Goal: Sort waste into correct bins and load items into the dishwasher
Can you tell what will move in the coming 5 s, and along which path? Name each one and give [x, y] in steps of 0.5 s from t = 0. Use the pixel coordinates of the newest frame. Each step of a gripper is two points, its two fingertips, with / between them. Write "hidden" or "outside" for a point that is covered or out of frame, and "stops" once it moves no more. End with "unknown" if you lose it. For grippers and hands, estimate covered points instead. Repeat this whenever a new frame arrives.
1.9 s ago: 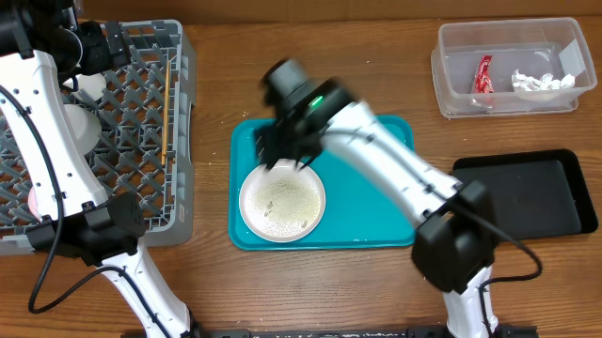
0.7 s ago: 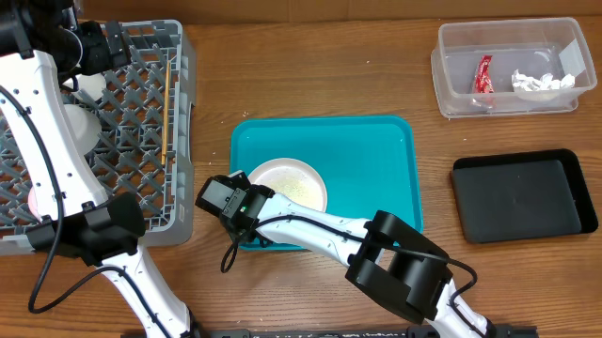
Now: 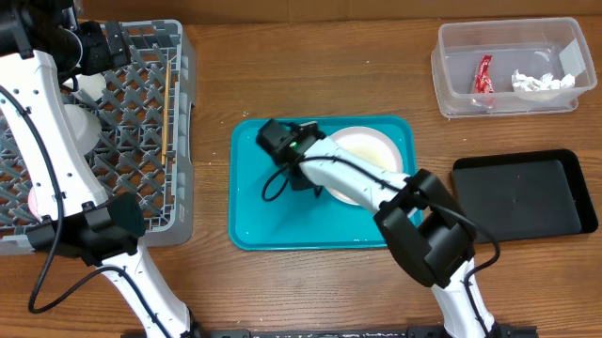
pale pink plate: [362, 165] [384, 151] [422, 144] [479, 147] [533, 151] [538, 158] [543, 164] [550, 164] [564, 160] [569, 162] [550, 164]
white rice grains: [365, 168] [386, 155] [425, 151] [485, 158] [542, 166] [540, 184] [539, 202] [540, 211] [544, 208] stops
robot's right gripper: [322, 173]/[322, 173] [339, 159]/[339, 159] [369, 131]/[369, 131] [461, 103]/[461, 103] [514, 110]/[514, 110] [518, 116]/[518, 117] [545, 128]/[545, 129] [558, 119]/[558, 119] [589, 120]/[589, 120] [598, 117]/[598, 117] [568, 126]/[568, 126]

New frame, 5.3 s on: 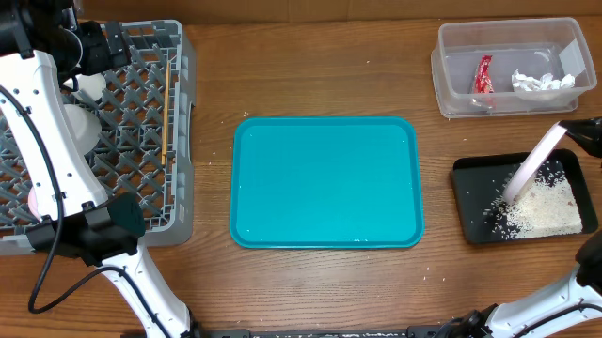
pale pink plate: [534, 162] [533, 154] [486, 130] [439, 107] [353, 129] [293, 169] stops
robot's left gripper: [80, 71]/[131, 54] [80, 71]/[131, 54] [80, 71]/[131, 54] [80, 71]/[131, 54] [80, 71]/[131, 55] [80, 71]/[131, 54] [80, 71]/[131, 54] [80, 69]/[131, 53] [203, 78]/[242, 59] [322, 125]/[364, 137] [327, 174]/[344, 178]
robot's right gripper: [560, 125]/[559, 125] [568, 121]/[568, 121] [567, 115]/[567, 115] [492, 66]/[492, 67] [303, 111]/[303, 111] [246, 158]/[277, 156] [307, 98]/[357, 104] [544, 40]/[587, 79] outside stops

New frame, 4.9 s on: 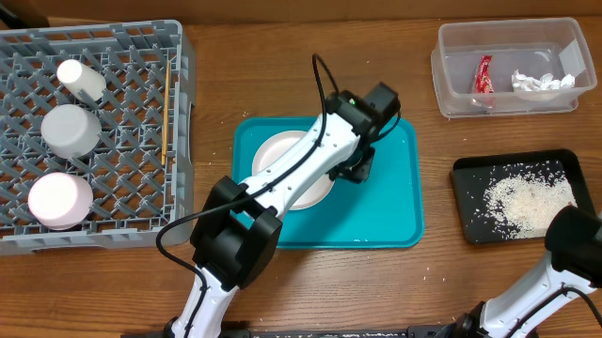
pale pink plate: [294, 170] [294, 170] [292, 175] [277, 121] [196, 64] [184, 43] [168, 46] [166, 55] [169, 63] [170, 81] [170, 95]
robot's left gripper: [330, 170]/[347, 175] [324, 181]/[339, 185] [330, 185]/[331, 185] [322, 115]/[322, 115] [216, 48]/[216, 48] [199, 50]/[199, 51] [179, 60]/[179, 60] [173, 70]/[174, 70] [174, 72]/[174, 72] [168, 80]/[168, 80] [158, 93]/[175, 91]

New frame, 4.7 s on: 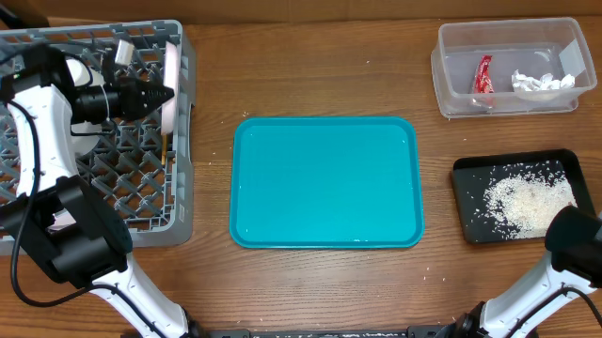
robot's left gripper: [173, 92]/[174, 92] [144, 91]/[159, 81] [127, 91]/[151, 82] [193, 165]/[226, 168] [226, 229]/[256, 226] [208, 213]/[246, 212] [213, 198]/[254, 215] [198, 195]/[242, 207] [174, 198]/[222, 199] stops

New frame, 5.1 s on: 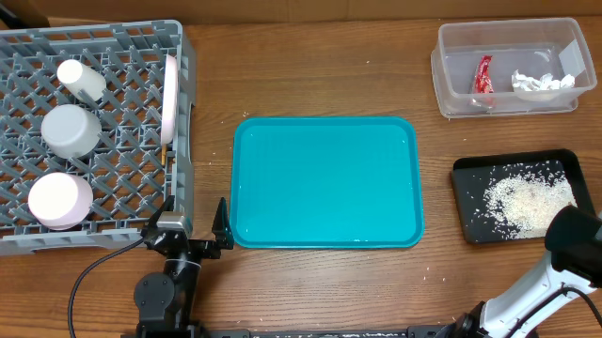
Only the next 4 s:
robot's right gripper: outside outside outside outside [482, 118]/[520, 138] [440, 173]/[476, 175] [446, 186]/[486, 192] [448, 187]/[493, 191] [448, 187]/[494, 191]

